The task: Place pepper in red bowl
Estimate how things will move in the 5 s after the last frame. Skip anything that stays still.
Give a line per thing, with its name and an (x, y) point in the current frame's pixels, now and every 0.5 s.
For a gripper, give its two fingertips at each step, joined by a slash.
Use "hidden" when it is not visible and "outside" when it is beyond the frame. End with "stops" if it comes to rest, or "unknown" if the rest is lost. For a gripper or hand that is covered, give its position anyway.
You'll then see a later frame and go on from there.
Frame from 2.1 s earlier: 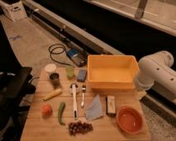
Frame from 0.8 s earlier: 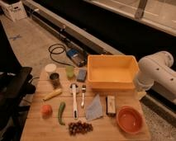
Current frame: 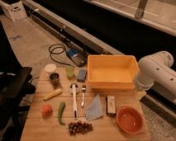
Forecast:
robot's right gripper: (135, 101)/(131, 85) (129, 96)/(122, 80) (120, 94)/(112, 79) (119, 92)/(110, 77) (104, 89)/(93, 77) (85, 92)/(71, 83) (85, 92)/(71, 83) (79, 96)/(65, 88) (69, 106)/(55, 99) (68, 109)/(54, 102) (68, 111)/(55, 104)

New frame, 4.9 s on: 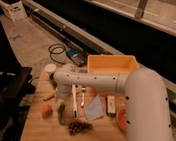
green pepper: (61, 113) (61, 113) (60, 116) (60, 114) (72, 109) (87, 106) (92, 105) (97, 105) (114, 105) (130, 110) (133, 116)
robot's right gripper: (68, 110)/(54, 103) (68, 114)/(55, 107) (63, 113)/(58, 110) (63, 108)/(62, 108) (75, 103)/(74, 103) (94, 101)/(93, 100) (97, 101)/(96, 100) (100, 100)/(99, 99) (118, 100)/(118, 99) (138, 109)/(138, 108) (139, 116)/(139, 114)

